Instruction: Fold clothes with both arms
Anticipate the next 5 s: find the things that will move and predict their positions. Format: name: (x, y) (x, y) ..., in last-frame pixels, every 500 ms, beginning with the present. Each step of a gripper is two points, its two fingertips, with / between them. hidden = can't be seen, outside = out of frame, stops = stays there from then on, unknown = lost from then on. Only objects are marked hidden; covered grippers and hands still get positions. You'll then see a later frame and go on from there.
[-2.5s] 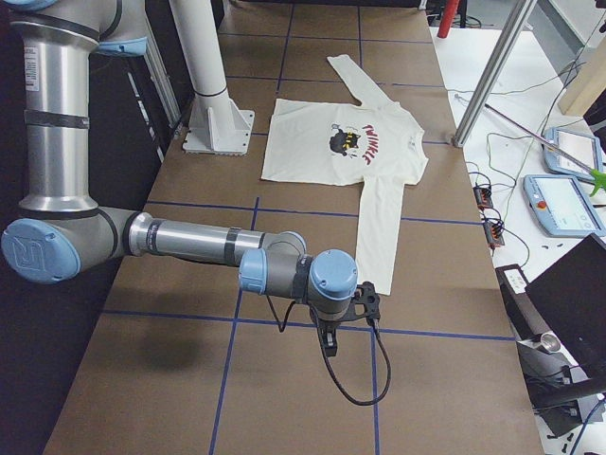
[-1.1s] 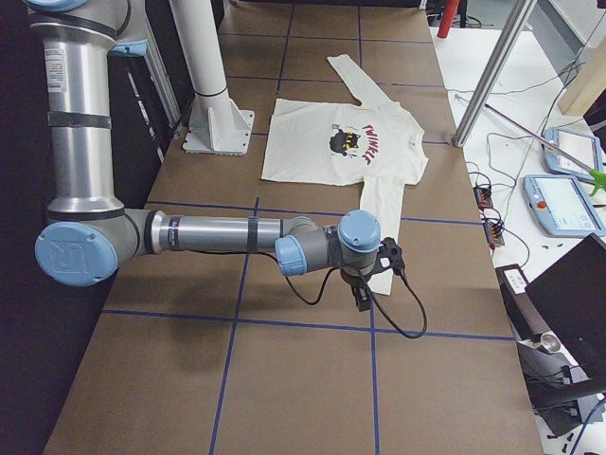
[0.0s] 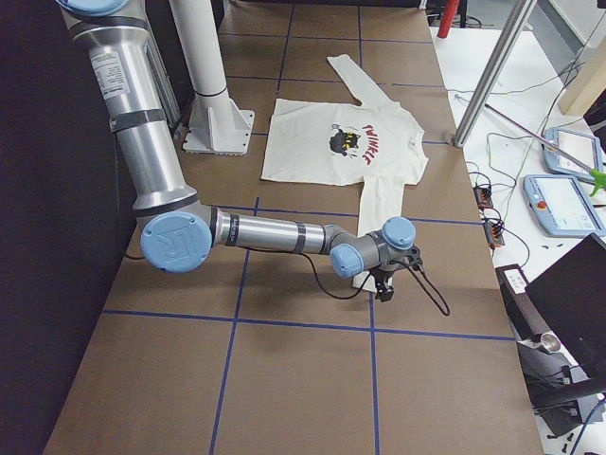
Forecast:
white long-sleeved printed shirt: (351, 152) (351, 152) (351, 152) (351, 151) (351, 150) (350, 148) (349, 142) (347, 140) stops
robot's right gripper: (366, 271)/(377, 296) (367, 273)/(377, 299) (364, 275)/(374, 299) (367, 281)/(371, 291) (374, 278)/(374, 279) (385, 232)/(385, 233) (393, 157)/(393, 158) (389, 86)/(389, 86) (372, 69)/(372, 70) (351, 79)/(352, 79) (337, 78)/(340, 87)

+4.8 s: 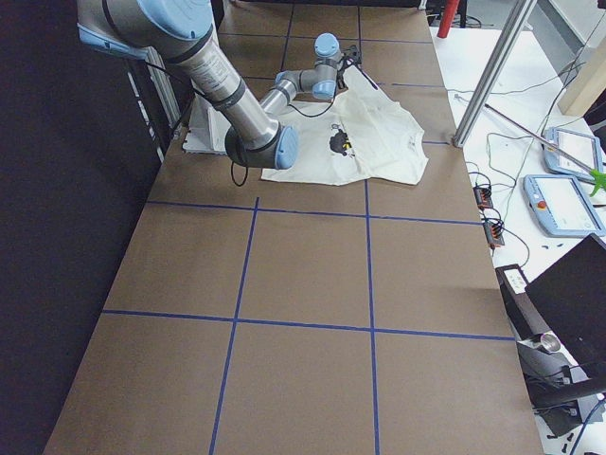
robot's left gripper: outside outside (354, 13)/(353, 20) (339, 42)/(343, 48) (335, 53)/(340, 61) (336, 56)/(339, 63) stops
robot's right gripper: (341, 80)/(342, 84) (338, 75)/(342, 93) (360, 101)/(362, 119) (378, 133)/(383, 150) (385, 153)/(391, 172) stops

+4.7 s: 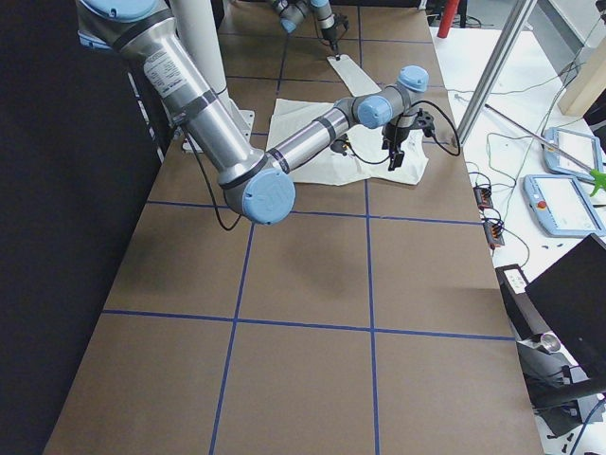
robot's left gripper: (338, 59)/(338, 61) (339, 60)/(339, 60) (351, 58)/(351, 59) (370, 58)/(371, 58) (367, 78)/(367, 78) (360, 126)/(360, 126) (347, 160)/(348, 161) (342, 145)/(348, 151) (339, 98)/(340, 106) (326, 62)/(323, 72) (324, 57)/(321, 67)
robot's right gripper: (384, 150)/(390, 170) (384, 150)/(390, 170) (377, 166)/(382, 188) (366, 202)/(370, 226) (361, 215)/(364, 240) (361, 216)/(363, 241) (360, 217)/(363, 242) (358, 206)/(360, 231) (333, 178)/(333, 199) (296, 174)/(292, 194) (274, 169)/(270, 188)

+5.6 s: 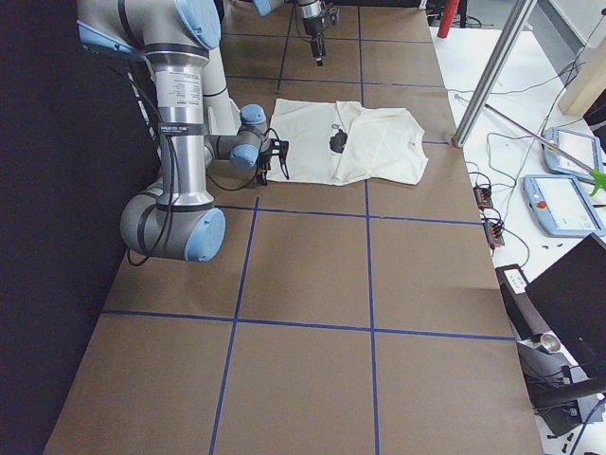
robot's left gripper: (324, 57)/(321, 67) (324, 57)/(321, 67) (323, 59)/(321, 68) (301, 72)/(303, 79) (274, 85)/(278, 93) (273, 95)/(276, 104) (278, 96)/(281, 103) (280, 96)/(283, 103) stops
robot's right gripper: (268, 170)/(265, 184) (267, 173)/(267, 175) (268, 172)/(268, 172) (272, 166)/(272, 166) (274, 159)/(273, 159) stops

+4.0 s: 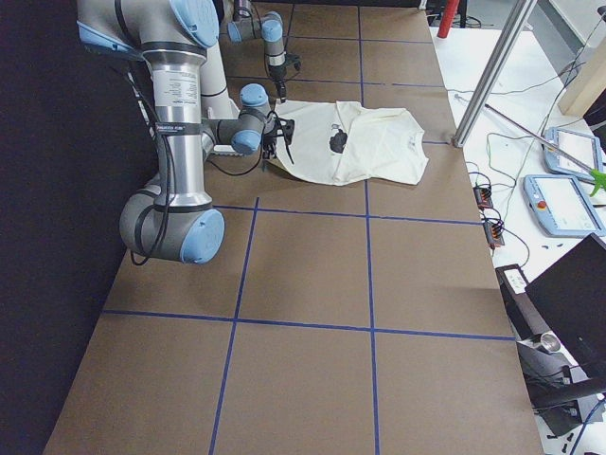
white long-sleeved printed shirt: (343, 142) (343, 142) (342, 142) (333, 138) (324, 135) (316, 132) (317, 131) (328, 130) (339, 130) (344, 131) (347, 133)
robot's left gripper: (280, 97)/(283, 103) (280, 99)/(282, 104) (281, 101)/(281, 102) (281, 96)/(281, 96) (279, 82)/(279, 82) (256, 65)/(256, 65) (262, 60)/(261, 60) (301, 58)/(301, 58) (334, 64)/(334, 64) (352, 77)/(352, 77) (363, 80)/(363, 80)
robot's right gripper: (274, 157)/(274, 157) (274, 157)/(274, 157) (275, 157)/(274, 157) (274, 157)/(274, 158) (266, 158)/(266, 158) (246, 144)/(246, 144) (265, 137)/(265, 138) (311, 140)/(311, 141) (349, 146)/(349, 146) (369, 154)/(369, 155) (378, 157)/(378, 158)

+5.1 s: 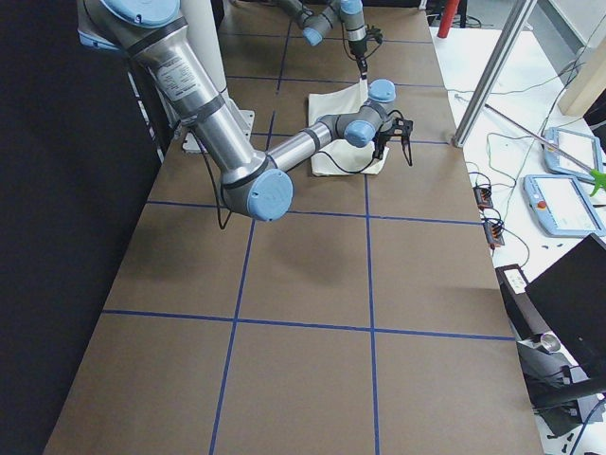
white long-sleeved printed shirt: (347, 133) (348, 133) (348, 134) (348, 134) (348, 135) (348, 136) (348, 136) (348, 136) (342, 139) (331, 144) (321, 149)
robot's right gripper: (379, 157)/(379, 158) (382, 156)/(382, 156) (385, 161)/(384, 162) (383, 159)/(382, 160) (381, 156)/(379, 165) (354, 151)/(351, 170) (322, 153)/(318, 171) (316, 161)/(312, 178) (319, 166)/(316, 181) (317, 170)/(317, 171) (289, 168)/(289, 169)

